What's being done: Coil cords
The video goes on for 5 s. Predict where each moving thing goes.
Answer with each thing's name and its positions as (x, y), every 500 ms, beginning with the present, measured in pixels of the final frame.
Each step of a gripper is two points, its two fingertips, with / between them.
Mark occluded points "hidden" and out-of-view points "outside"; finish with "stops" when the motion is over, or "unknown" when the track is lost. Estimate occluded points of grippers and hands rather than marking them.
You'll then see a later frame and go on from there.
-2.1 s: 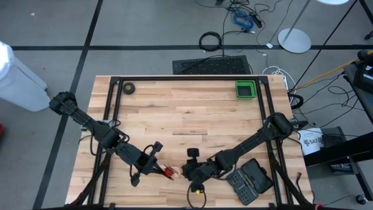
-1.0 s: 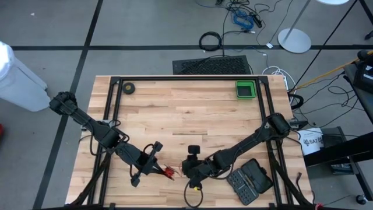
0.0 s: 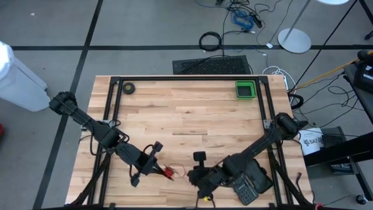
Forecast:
spool of red wire: (169, 172) (172, 166) (172, 175) (174, 174) (174, 179) (173, 186) (171, 193) (170, 196) (170, 184) (168, 175) (168, 169)
robot's left gripper: (164, 173)/(164, 174) (169, 166)/(169, 166) (165, 177)/(165, 177) (169, 174)/(169, 174) (168, 176)/(168, 176) (167, 186)/(167, 186) (165, 196)/(165, 196) (168, 196)/(167, 196) (167, 183)/(167, 183) (164, 176)/(164, 176) (163, 164)/(163, 165)
robot's right gripper: (188, 174)/(188, 174) (196, 189)/(196, 189) (190, 177)/(190, 177) (188, 177)/(188, 177) (189, 177)/(189, 177) (180, 165)/(180, 165) (177, 170)/(177, 170) (176, 177)/(176, 177) (180, 185)/(180, 185) (187, 179)/(186, 178) (182, 170)/(182, 166)

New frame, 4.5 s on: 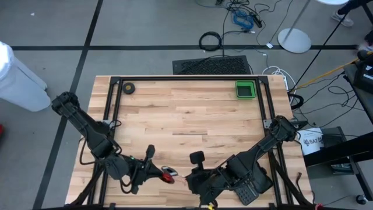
spool of red wire: (168, 175) (168, 169) (167, 164) (166, 160) (166, 160) (166, 160) (167, 160) (167, 159) (165, 158) stops
robot's left gripper: (164, 176)/(164, 176) (163, 164)/(163, 165) (163, 162)/(163, 162) (163, 162)/(163, 163) (163, 162)/(163, 163) (163, 162)/(163, 163) (163, 162)/(163, 162) (163, 161)/(163, 161) (161, 159)/(161, 159) (160, 158)/(160, 158) (160, 147)/(160, 148)
robot's right gripper: (187, 179)/(186, 178) (182, 170)/(182, 166) (173, 164)/(173, 159) (171, 158)/(172, 151) (170, 156)/(171, 148) (167, 154)/(168, 147) (174, 151)/(174, 150) (181, 151)/(181, 151) (192, 158)/(192, 158) (207, 165)/(207, 165) (210, 164)/(210, 164)

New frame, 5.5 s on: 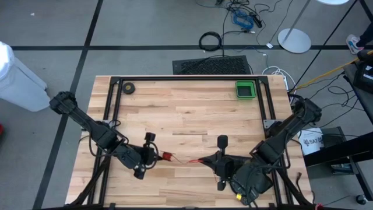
spool of red wire: (167, 156) (171, 174) (173, 181) (173, 186) (173, 188) (172, 192) (170, 198) (175, 201) (180, 205) (177, 204) (180, 201)
robot's left gripper: (162, 158)/(162, 158) (166, 175)/(166, 175) (168, 179)/(168, 179) (168, 186)/(168, 186) (168, 190)/(167, 190) (167, 193)/(167, 193) (165, 198)/(165, 198) (165, 200)/(164, 200) (172, 208)/(172, 208) (170, 205)/(170, 205) (173, 200)/(173, 200)
robot's right gripper: (199, 160)/(199, 160) (186, 154)/(186, 154) (180, 155)/(180, 155) (177, 157)/(177, 157) (173, 157)/(173, 157) (172, 159)/(172, 159) (171, 159)/(171, 159) (168, 155)/(168, 155) (168, 155)/(168, 155) (178, 163)/(178, 163) (180, 167)/(180, 167)

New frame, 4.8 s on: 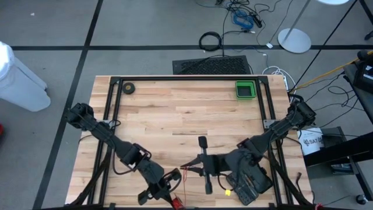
robot's left gripper: (171, 203)/(171, 203) (176, 198)/(175, 199) (177, 201)/(177, 201) (175, 206)/(175, 206) outside outside outside (178, 209)/(177, 209) (179, 207)/(179, 208) stops
robot's right gripper: (180, 167)/(180, 167) (178, 165)/(178, 165) (171, 155)/(171, 155) (175, 166)/(175, 166) (171, 169)/(171, 169) (168, 170)/(168, 170) (165, 172)/(165, 172) (166, 173)/(166, 171) (175, 176)/(174, 171) (190, 174)/(190, 168) (190, 183)/(190, 177)

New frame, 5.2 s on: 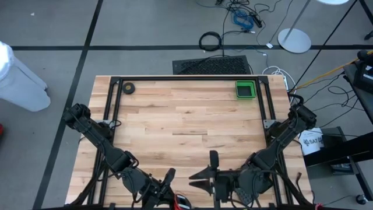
spool of red wire: (181, 204) (177, 207) (178, 204) (179, 201) (180, 197) (178, 190) (175, 175) (172, 135) (172, 127) (173, 127) (175, 127)
robot's left gripper: (180, 205)/(179, 206) (177, 209)/(177, 209) (177, 207)/(177, 207) (177, 205)/(177, 205) (176, 200)/(176, 200) (175, 198)/(175, 198) (173, 179)/(172, 179) (169, 128)/(169, 128) (172, 130)/(172, 130) (174, 131)/(174, 131) (175, 134)/(175, 134)
robot's right gripper: (190, 183)/(189, 179) (185, 190)/(185, 188) (178, 192)/(177, 190) (180, 195)/(178, 192) (178, 188)/(177, 186) (179, 183)/(178, 181) (185, 170)/(185, 167) (180, 149)/(180, 147) (174, 135)/(175, 127) (172, 134)/(173, 125) (162, 134)/(163, 126)

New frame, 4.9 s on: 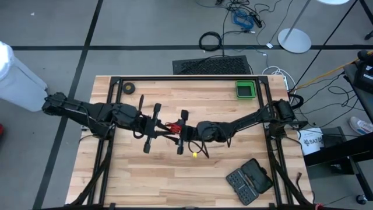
spool of red wire: (175, 128) (173, 126) (172, 125) (168, 125) (167, 127) stops
robot's left gripper: (175, 133)/(175, 133) (175, 133)/(175, 134) (174, 130)/(174, 130) (168, 129)/(168, 130) stops
robot's right gripper: (162, 134)/(163, 126) (163, 136)/(163, 133) (168, 135)/(168, 135) (177, 133)/(177, 133) (175, 134)/(175, 132) (173, 135)/(174, 131) (170, 136)/(170, 131) (167, 134)/(168, 130) (168, 135)/(168, 133) (168, 135)/(169, 130) (168, 133)/(169, 128)

